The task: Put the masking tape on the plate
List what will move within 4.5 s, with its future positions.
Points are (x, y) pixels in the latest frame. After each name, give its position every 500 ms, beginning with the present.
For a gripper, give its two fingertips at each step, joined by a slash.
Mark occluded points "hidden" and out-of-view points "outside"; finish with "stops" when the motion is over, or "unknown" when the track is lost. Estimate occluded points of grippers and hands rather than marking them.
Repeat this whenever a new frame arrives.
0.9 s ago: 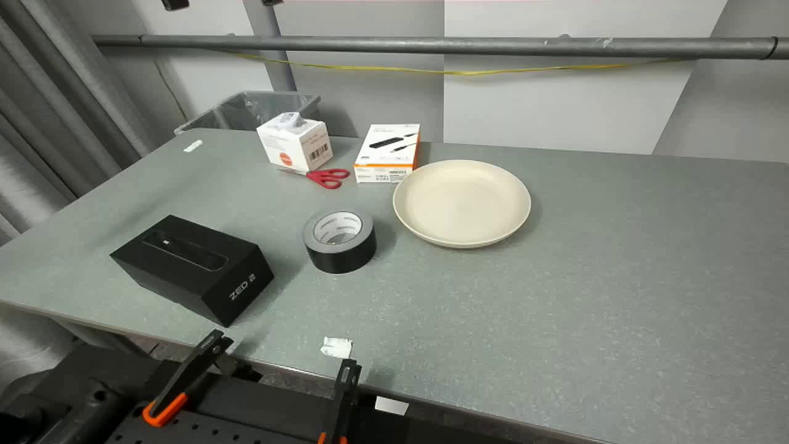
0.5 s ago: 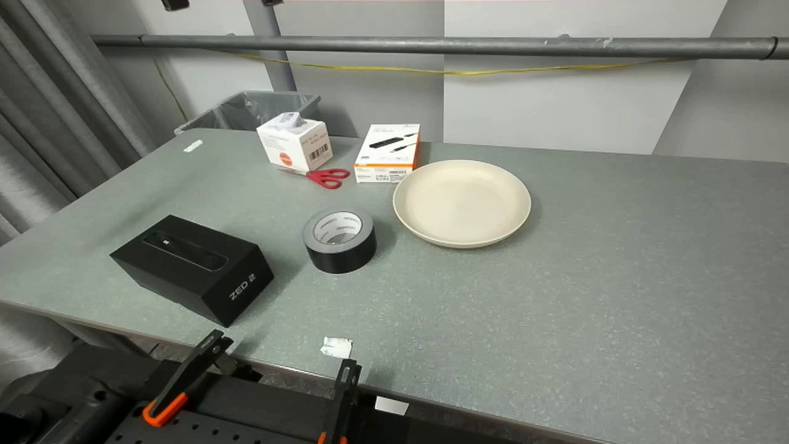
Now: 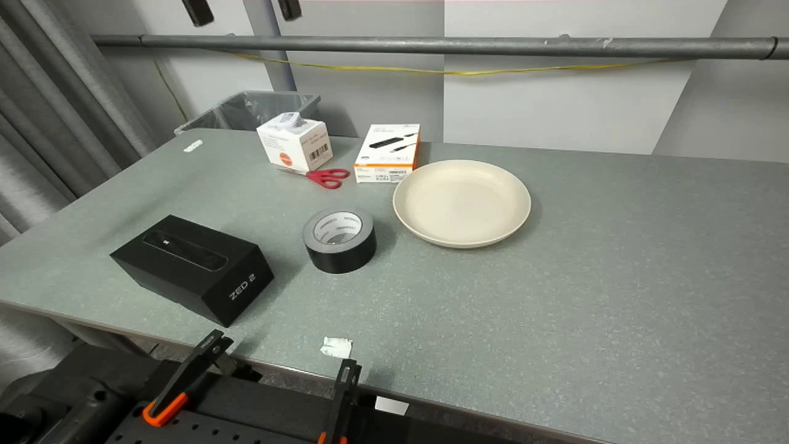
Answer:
black tape roll: (339, 239) (339, 239) (339, 239) (339, 239) (339, 239) (338, 234) (338, 228) (389, 172) (439, 170) (446, 185)
robot gripper: (203, 23)/(293, 19) (270, 124)/(344, 125) (315, 192)/(377, 197) (324, 213)/(381, 219) (334, 233)/(386, 241) (346, 232)/(379, 240) (357, 232)/(372, 239) (408, 176)/(420, 183) (456, 176)/(467, 185) (460, 192)/(470, 202)

